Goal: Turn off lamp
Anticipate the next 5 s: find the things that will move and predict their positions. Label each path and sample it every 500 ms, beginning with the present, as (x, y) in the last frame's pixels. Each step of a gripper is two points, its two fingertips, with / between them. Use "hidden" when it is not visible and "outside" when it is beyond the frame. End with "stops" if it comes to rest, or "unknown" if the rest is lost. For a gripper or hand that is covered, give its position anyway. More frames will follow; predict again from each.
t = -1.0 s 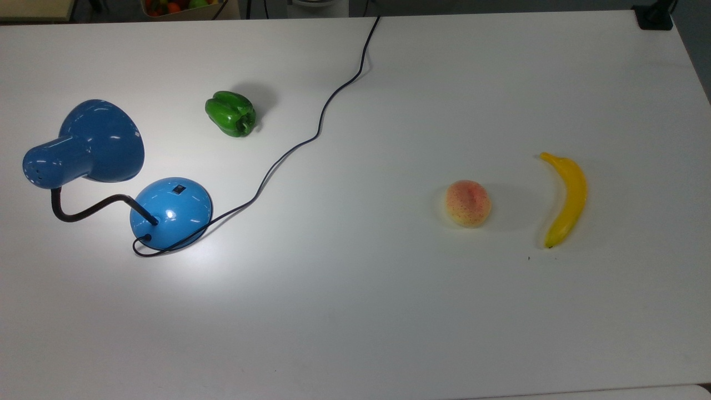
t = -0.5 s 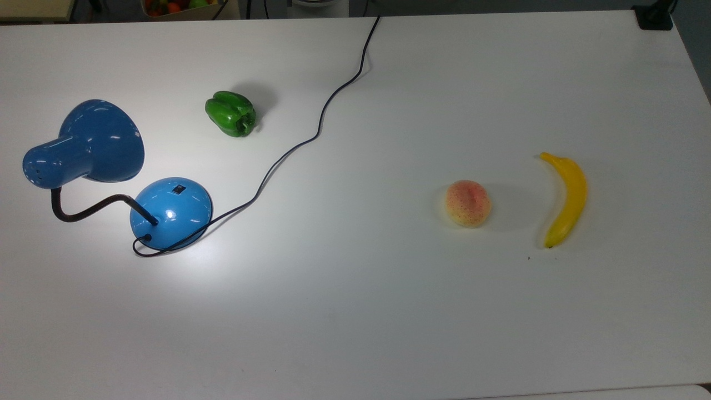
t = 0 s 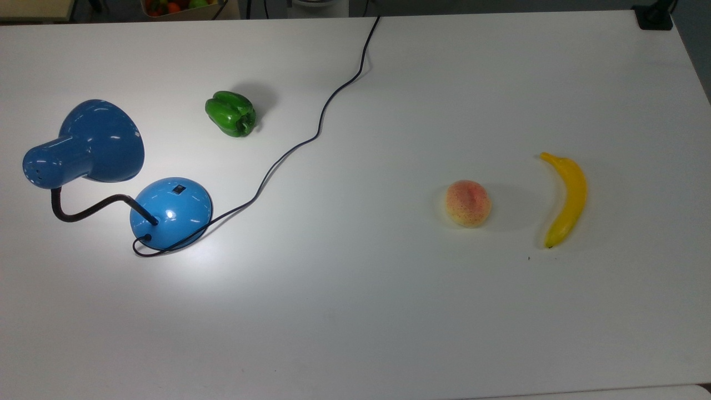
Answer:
gripper: (223, 1)/(286, 3) (254, 9)/(258, 9) (257, 21)/(257, 21) (229, 80)/(229, 81) (205, 134)/(205, 134) (189, 169)/(189, 169) (178, 185)/(178, 185) (179, 189)/(179, 189) (179, 190)/(180, 190) (191, 176)/(192, 176) (203, 153)/(203, 153)

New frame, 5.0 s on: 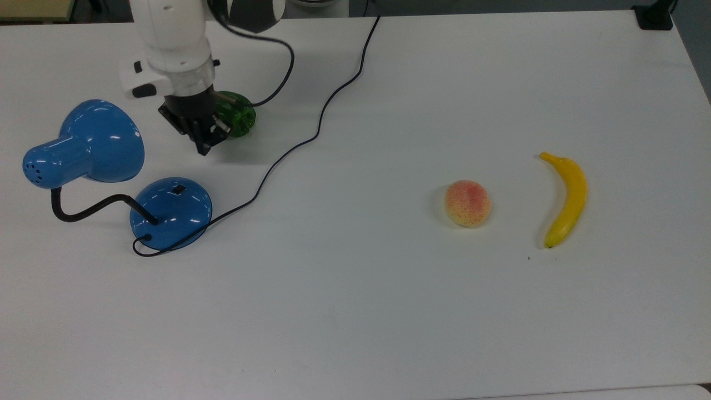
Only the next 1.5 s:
gripper: (204, 152)/(205, 152) (257, 110)/(258, 110) (286, 44)/(287, 44) (268, 9)/(290, 10)

